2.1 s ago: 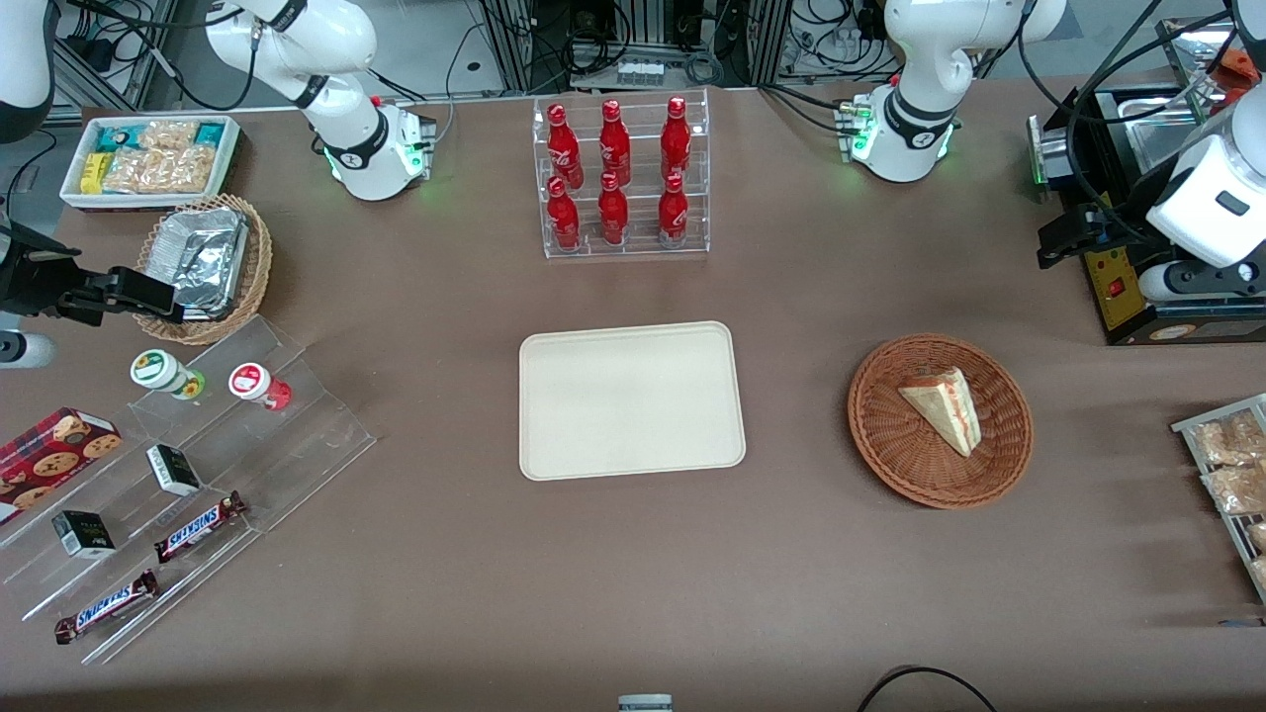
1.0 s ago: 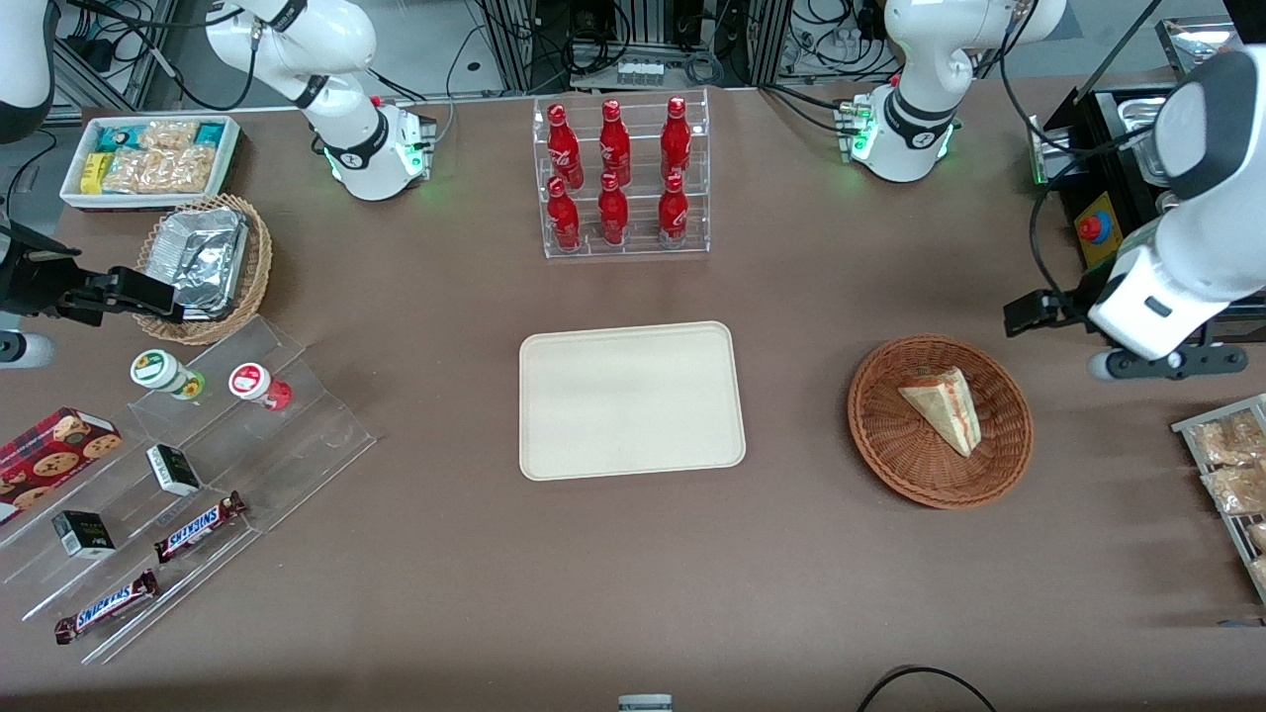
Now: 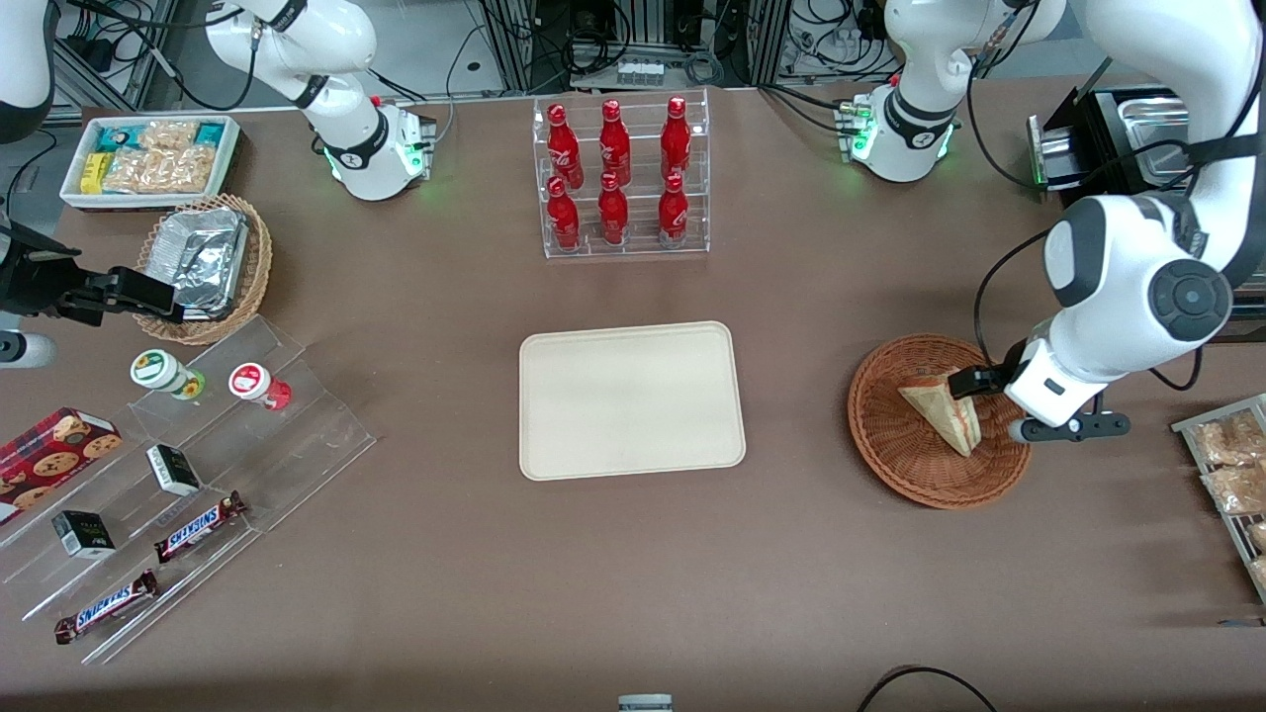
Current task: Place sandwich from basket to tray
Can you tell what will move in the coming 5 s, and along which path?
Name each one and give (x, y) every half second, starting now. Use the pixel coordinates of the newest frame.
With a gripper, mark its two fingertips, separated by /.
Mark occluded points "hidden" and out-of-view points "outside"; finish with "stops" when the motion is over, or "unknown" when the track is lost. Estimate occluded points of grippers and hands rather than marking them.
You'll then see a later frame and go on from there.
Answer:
triangular sandwich: (946, 405) (946, 405) (946, 405) (946, 405) (946, 405) (946, 405) (946, 405) (950, 402) (931, 400) (849, 404) (754, 405)
gripper: (957, 393)/(1018, 388) (950, 402)/(1004, 384) (946, 412)/(990, 382) (943, 408)/(983, 375) (939, 407)/(977, 375) (932, 410)/(968, 378) (933, 406)/(953, 389) (943, 396)/(955, 386) (931, 390)/(940, 385) (846, 386)/(856, 383) (747, 382)/(758, 381)

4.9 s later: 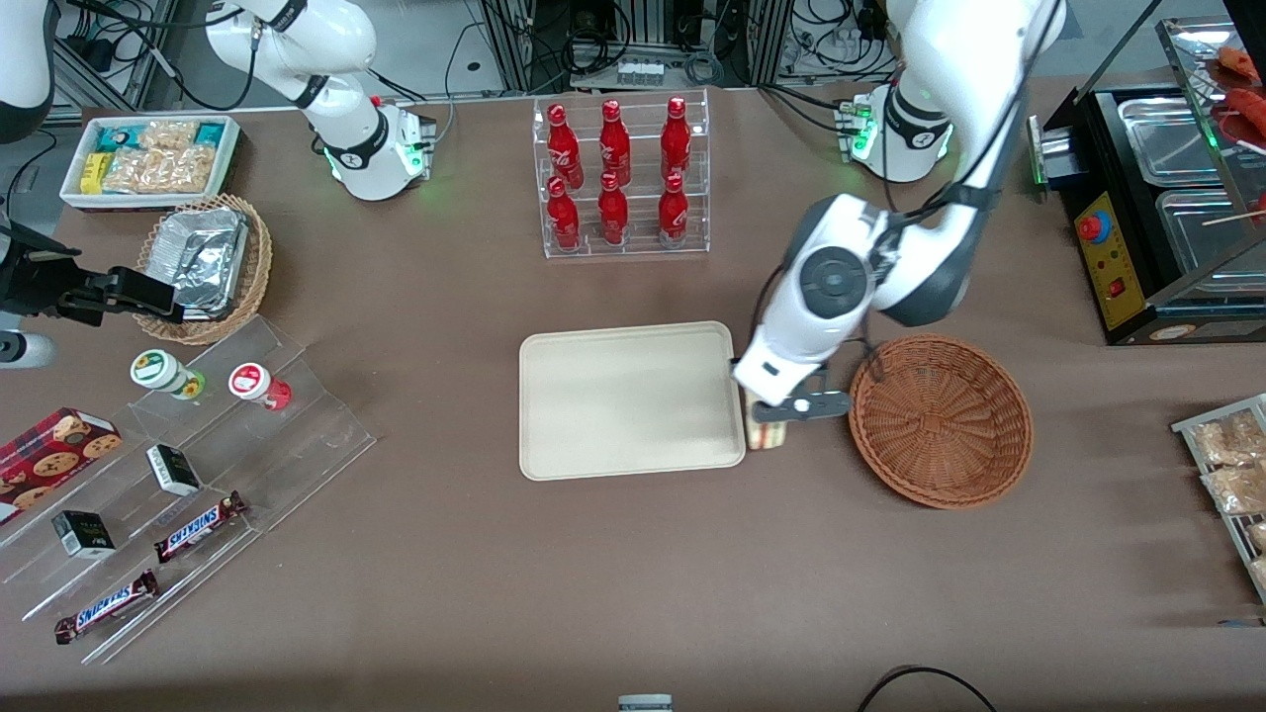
triangular sandwich: (764, 405) (695, 402) (661, 400) (646, 401) (637, 400) stops
gripper: (759, 383)/(770, 381) (686, 381)/(697, 380) (657, 380)/(668, 378) (640, 383)/(650, 381) (631, 384)/(641, 383) (630, 383)/(639, 381) (613, 386)/(652, 378) (601, 380)/(655, 370) (627, 368)/(688, 361) (728, 364)/(796, 364) (829, 367)/(900, 372)

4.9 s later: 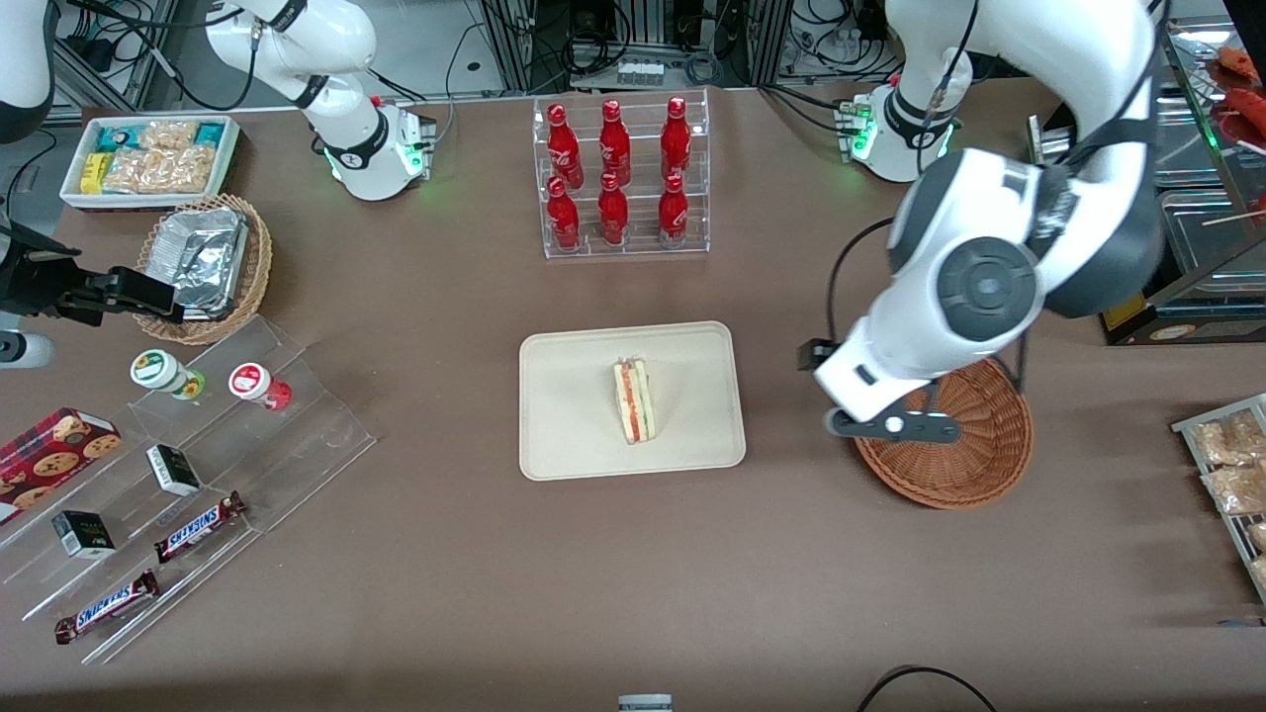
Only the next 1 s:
gripper: (816, 369)/(887, 374) (902, 347)/(975, 353) (967, 322)/(1042, 328)

